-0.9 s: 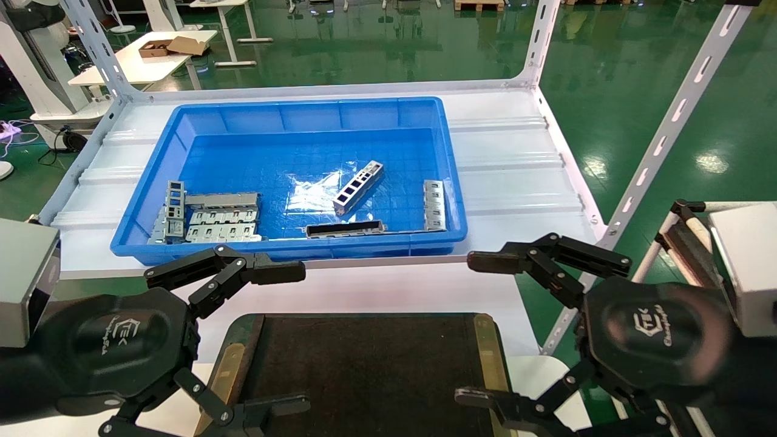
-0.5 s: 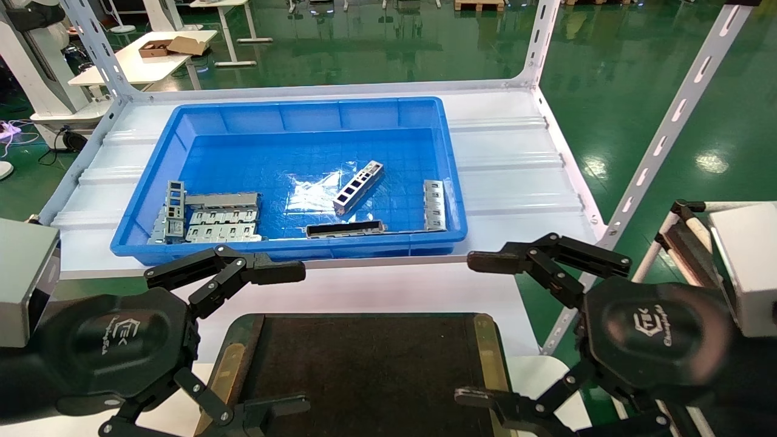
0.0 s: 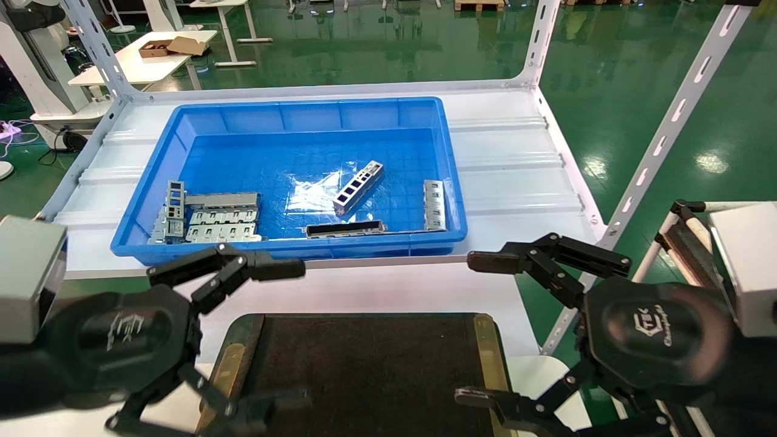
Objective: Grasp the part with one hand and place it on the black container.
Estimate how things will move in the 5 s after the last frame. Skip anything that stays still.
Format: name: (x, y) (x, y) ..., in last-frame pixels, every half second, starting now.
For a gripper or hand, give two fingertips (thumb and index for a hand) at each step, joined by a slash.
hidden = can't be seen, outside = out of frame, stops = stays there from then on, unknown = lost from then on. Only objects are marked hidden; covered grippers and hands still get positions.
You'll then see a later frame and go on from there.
perforated silver metal bracket: (358, 187) (358, 187) (358, 187) (358, 187) (358, 187) (358, 186) (378, 159) (400, 279) (422, 398) (371, 371) (363, 354)
robot's left gripper: (296, 363)/(289, 269) (333, 237)/(305, 190) (367, 184)/(334, 155) (373, 196)/(341, 172) (362, 197)/(335, 179) (357, 195)/(343, 187) (370, 175)/(362, 171) (394, 230)/(388, 223) (400, 394)/(395, 384) (374, 384)/(366, 381) (366, 362)/(359, 363)
robot's right gripper: (467, 395)/(467, 258) (467, 395)/(467, 258) (467, 395)/(467, 258) (466, 393)/(466, 259) (457, 378)/(458, 268) (444, 346)/(446, 291) (441, 324)/(441, 310) stops

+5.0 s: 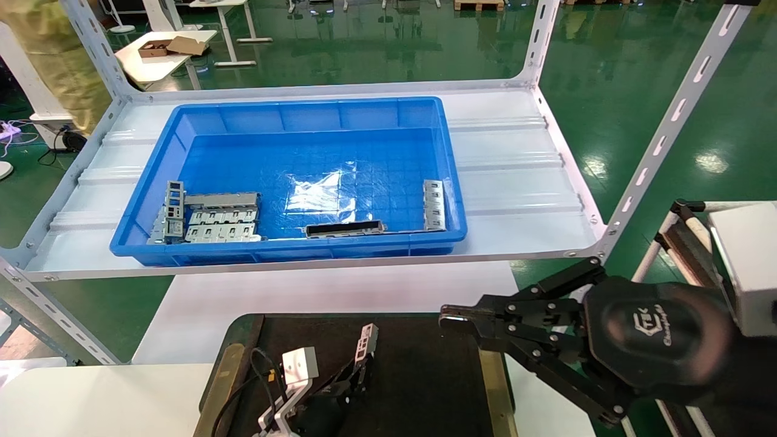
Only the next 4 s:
hand on the left: outside (239, 50)/(237, 58) outside outside outside outside (563, 56)/(555, 64) (588, 44)/(580, 51) (607, 35)/(599, 41)
hand on the right: outside (231, 4)/(238, 8) (285, 47)/(286, 54) (358, 74)/(354, 83) (419, 73)/(414, 82) (512, 47)/(508, 56) (588, 25)/(583, 35) (640, 43)/(633, 51) (669, 59)/(660, 66)
robot's left gripper: (366, 362)/(359, 363) (368, 368)/(361, 370) (373, 365)/(362, 366) (365, 371)/(341, 366) (349, 391)/(317, 366) (333, 401)/(305, 358) (326, 382)/(301, 332) (328, 352)/(303, 296) (330, 320)/(304, 261)
robot's right gripper: (440, 320)/(441, 313) (440, 320)/(441, 313) (441, 329)/(442, 306) (447, 358)/(449, 282) (461, 385)/(462, 264) (467, 395)/(467, 258) stops

